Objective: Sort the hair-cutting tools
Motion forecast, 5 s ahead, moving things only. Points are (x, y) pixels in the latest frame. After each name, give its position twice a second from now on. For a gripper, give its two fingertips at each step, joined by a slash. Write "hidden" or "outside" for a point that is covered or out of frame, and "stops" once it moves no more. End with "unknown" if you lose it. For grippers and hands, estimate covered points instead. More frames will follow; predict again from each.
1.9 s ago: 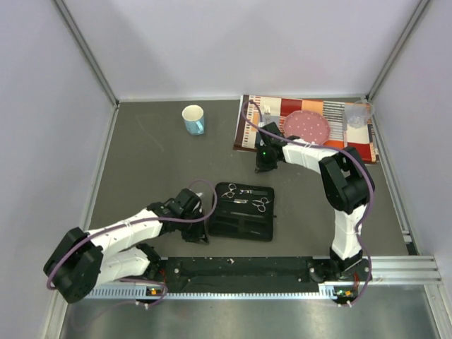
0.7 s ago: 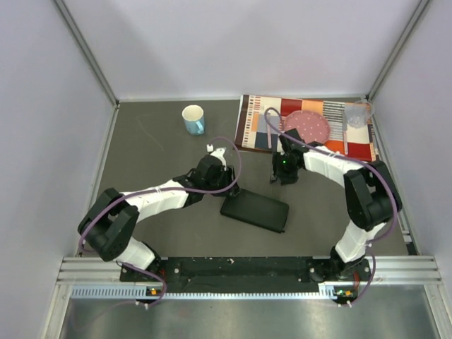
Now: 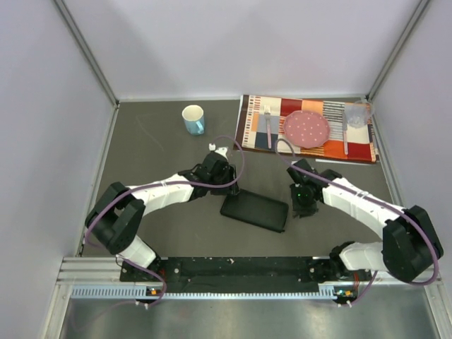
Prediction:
black zippered tool case: (254, 210) (237, 213) (225, 214) (223, 220) (222, 221) (219, 214) (214, 209) (215, 208) (215, 209) (218, 208) (219, 207)
robot's left gripper: (228, 190)/(239, 190) (220, 186)/(233, 186) (210, 189)/(224, 188) (215, 192)/(228, 190) (215, 192)/(228, 189) (215, 187)/(227, 185) (205, 177)/(218, 174) (192, 186)/(209, 182) (196, 204)/(210, 199) stops
robot's right gripper: (296, 216)/(300, 216) (266, 231)/(271, 230) (250, 236)/(258, 233) (243, 250)/(252, 244) (235, 260)/(244, 252) (231, 247)/(233, 246) (226, 238)/(233, 233) (227, 234)/(235, 229) (220, 243)/(228, 236) (218, 241)/(223, 238) (220, 239)/(220, 239)

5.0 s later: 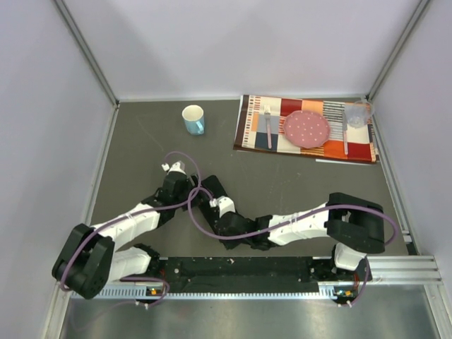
black zippered tool case: (219, 207) (222, 204) (223, 202) (222, 200) (222, 199) (222, 198) (223, 198) (224, 197) (227, 195) (230, 193) (232, 192)
robot's left gripper: (199, 201)/(212, 195) (205, 197)/(217, 190) (205, 197)/(217, 191) (206, 195)/(218, 189) (206, 194)/(218, 188) (207, 193)/(218, 186) (207, 193)/(218, 186) (209, 191)/(220, 184) (210, 190)/(221, 183) stops
robot's right gripper: (220, 239)/(220, 239) (225, 238)/(225, 238) (232, 245)/(232, 244) (218, 237)/(225, 233) (220, 234)/(225, 232) (222, 231)/(225, 230) (218, 230)/(221, 230) (220, 230)/(220, 230) (228, 230)/(228, 230) (235, 226)/(235, 226) (245, 222)/(245, 222)

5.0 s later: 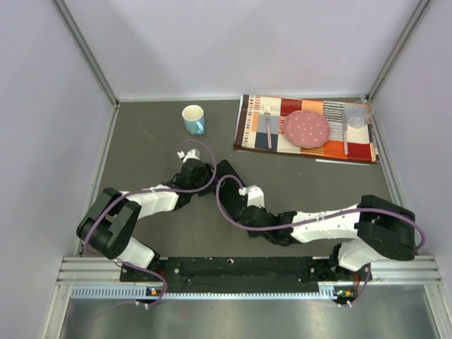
black zippered tool case: (232, 191) (233, 191) (233, 191) (230, 192) (225, 193) stops
robot's left gripper: (213, 189)/(223, 184) (213, 189)/(224, 184) (213, 189)/(224, 184) (213, 189)/(228, 183) (208, 199)/(225, 194) (208, 207)/(224, 201) (224, 208)/(228, 205) stops
robot's right gripper: (248, 223)/(248, 223) (245, 229)/(250, 227) (235, 221)/(239, 220) (235, 223)/(235, 223) (228, 222)/(228, 222) (224, 222)/(224, 222) (220, 225)/(220, 225) (219, 226)/(219, 226) (233, 246)/(233, 246) (218, 236)/(229, 233) (215, 223)/(222, 224)

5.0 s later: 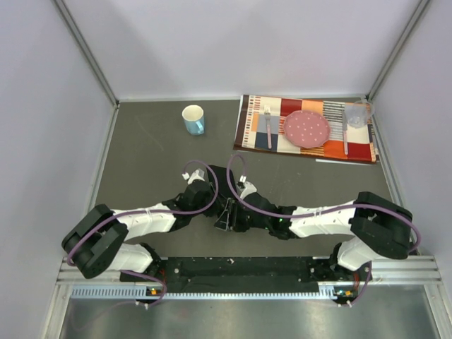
robot's right gripper: (215, 223)/(221, 224) (219, 224)/(219, 224) (223, 225)/(223, 225) (225, 225)/(225, 225) (227, 226)/(227, 226) (224, 227)/(224, 227) (222, 231)/(222, 231) (222, 230)/(222, 230) (240, 251)/(240, 251) (229, 232)/(237, 232) (221, 223)/(224, 224)

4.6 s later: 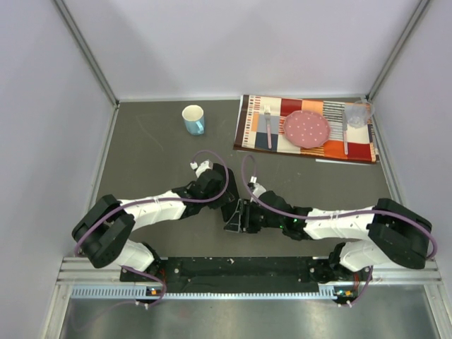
black zippered tool case: (227, 193) (227, 192) (227, 192) (227, 192) (227, 192) (228, 191) (228, 190) (227, 191) (226, 193) (236, 195) (250, 195)
robot's left gripper: (228, 199)/(232, 197) (228, 199)/(232, 197) (228, 199)/(232, 197) (228, 199)/(233, 196) (228, 199)/(233, 197) (228, 198)/(233, 196) (228, 197)/(233, 195) (236, 193)/(248, 191) (211, 196)/(230, 193) (216, 197)/(231, 195) (237, 196)/(248, 195)
robot's right gripper: (224, 227)/(231, 227) (222, 223)/(224, 223) (225, 224)/(225, 224) (227, 225)/(227, 225) (222, 228)/(222, 228) (229, 236)/(229, 236) (243, 245)/(244, 245) (278, 211)/(285, 213) (274, 205)/(280, 206) (264, 205)/(269, 206) (260, 201)/(266, 202)

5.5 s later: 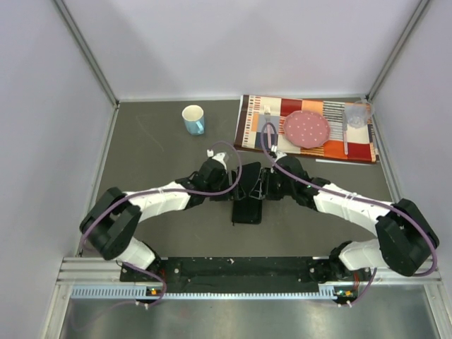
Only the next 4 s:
black zippered tool case: (247, 194) (246, 192) (240, 193) (238, 193) (236, 193) (234, 193) (233, 194) (236, 193) (243, 193)
robot's left gripper: (228, 195)/(244, 195) (197, 178)/(217, 174) (191, 184)/(211, 180) (214, 199)/(230, 199) (211, 198)/(218, 198) (209, 201)/(215, 201) (207, 203)/(212, 201) (210, 200)/(217, 199) (230, 200)/(240, 202)
robot's right gripper: (251, 194)/(258, 194) (230, 180)/(236, 180) (217, 179)/(223, 179) (219, 170)/(226, 170) (252, 194)/(257, 194) (259, 207)/(261, 207) (259, 207)/(261, 207) (259, 207)/(261, 207) (262, 193)/(275, 193)

